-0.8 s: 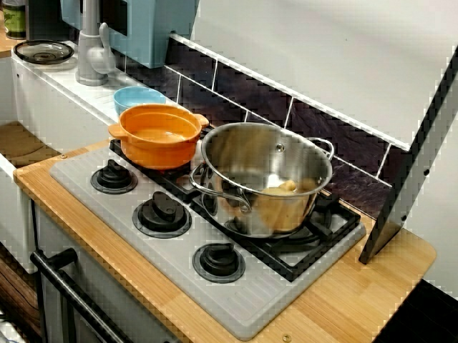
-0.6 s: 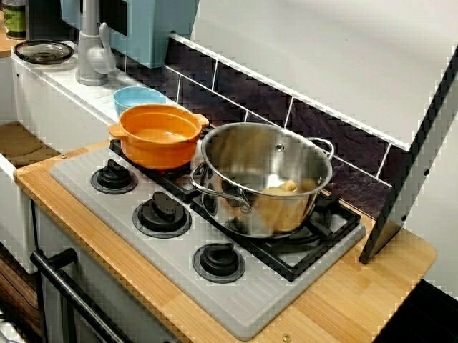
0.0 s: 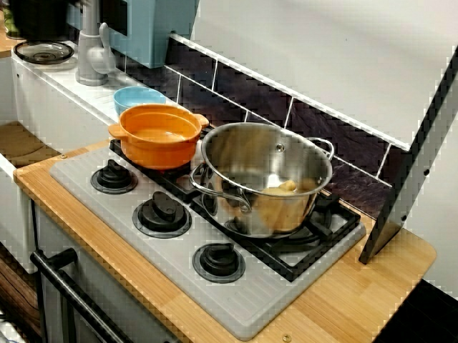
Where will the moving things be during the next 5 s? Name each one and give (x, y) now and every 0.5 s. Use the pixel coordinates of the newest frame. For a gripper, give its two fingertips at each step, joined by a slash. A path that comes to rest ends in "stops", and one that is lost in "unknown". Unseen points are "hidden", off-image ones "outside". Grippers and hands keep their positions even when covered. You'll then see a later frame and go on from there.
black robot gripper: (34, 39)/(47, 31) (70, 46)/(60, 39) (70, 50)/(53, 39) (70, 54)/(46, 39) (73, 61)/(53, 41) (80, 74)/(82, 49) (87, 87)/(112, 56) (105, 88)/(126, 58) (122, 88)/(141, 59) (140, 89)/(156, 61) (147, 107)/(161, 77)

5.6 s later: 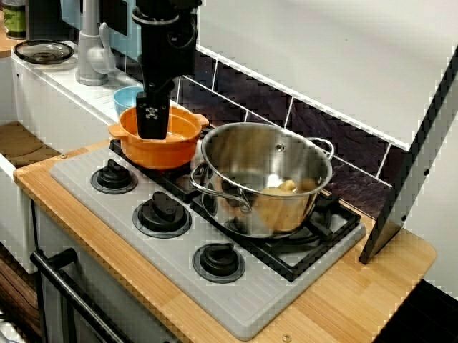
orange pot: (159, 136) (159, 136) (159, 136) (159, 136) (159, 136) (156, 136) (140, 131) (125, 113) (103, 97) (72, 83) (41, 69)
black robot gripper: (152, 136)/(164, 100) (149, 140)/(162, 104) (146, 153)/(158, 116) (144, 159)/(155, 124) (144, 163)/(152, 136) (144, 164)/(148, 151) (136, 154)/(139, 146) (123, 130)/(126, 123) (104, 109)/(106, 102) (76, 92)/(76, 85) (49, 75)/(47, 69)

